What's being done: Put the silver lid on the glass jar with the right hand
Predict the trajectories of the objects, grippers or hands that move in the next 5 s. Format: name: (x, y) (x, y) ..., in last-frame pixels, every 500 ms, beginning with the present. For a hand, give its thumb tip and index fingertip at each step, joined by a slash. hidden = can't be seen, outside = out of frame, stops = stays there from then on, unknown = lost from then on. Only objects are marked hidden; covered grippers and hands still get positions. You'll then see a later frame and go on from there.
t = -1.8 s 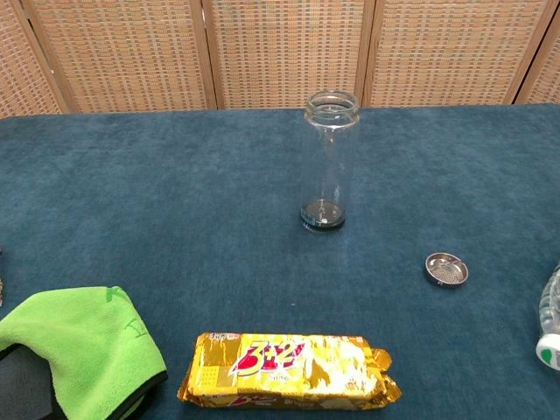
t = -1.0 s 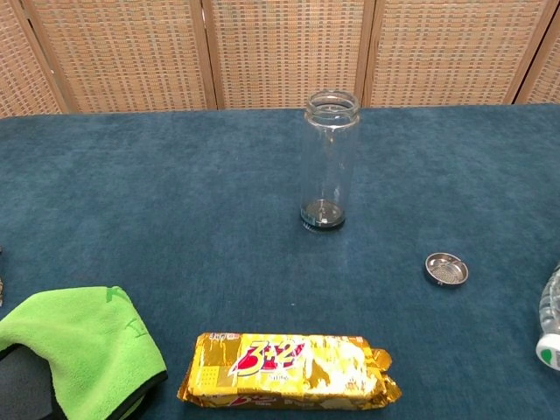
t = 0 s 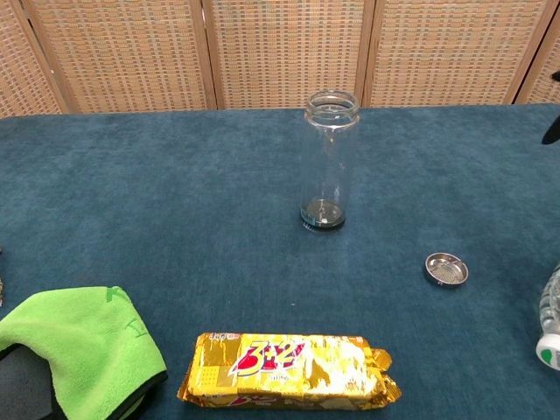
silver lid: (446, 270) (446, 270) (446, 270) (446, 270) (446, 270) (446, 270) (446, 270) (446, 270) (445, 252) (450, 183) (438, 102)
right robot hand: (558, 197)/(543, 143) (506, 226)/(490, 184) (466, 249)/(453, 222) (458, 255)/(447, 235) (451, 261)/(442, 248) (450, 266)/(443, 256) (447, 271)/(442, 262) (444, 268)/(444, 262) (445, 246)/(446, 240) (453, 171)/(453, 165) (437, 86)/(438, 81)

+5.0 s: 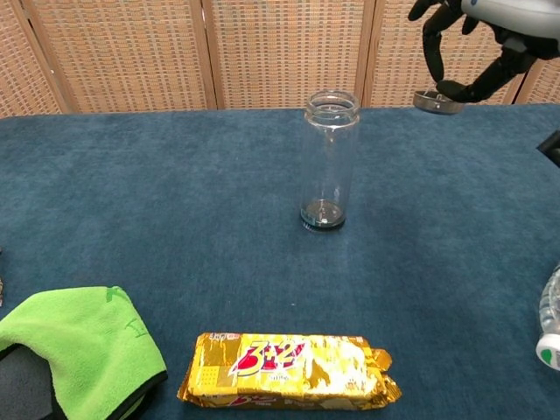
silver lid: (438, 102) (381, 95) (334, 90) (315, 90) (318, 94) (330, 97) (335, 103) (333, 112) stops
right robot hand: (437, 86)/(438, 81) (380, 79)/(381, 74) (333, 74)/(333, 69) (313, 75)/(313, 71) (314, 81)/(314, 75) (325, 82)/(325, 77) (334, 90)/(327, 74) (341, 100)/(319, 63) (365, 65)/(333, 66) (370, 65)/(334, 76) (364, 91)/(329, 93)

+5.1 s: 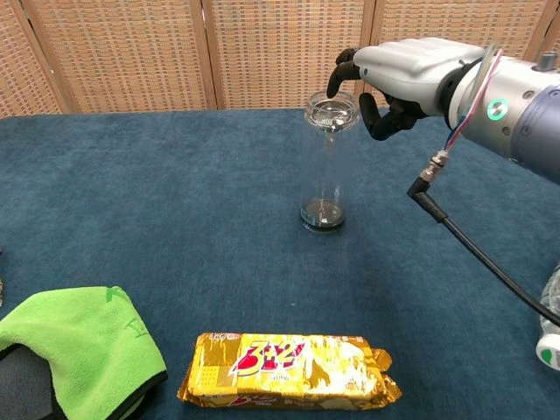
right robot hand: (364, 95)/(330, 97) (361, 95)/(326, 96) (350, 103)/(317, 106) (350, 106)/(317, 107) (349, 111)/(318, 107) (349, 115)/(318, 107) (348, 118)/(318, 107) (351, 105)/(319, 105) (353, 104)/(321, 106) (365, 86)/(332, 81) (431, 92)/(396, 48)

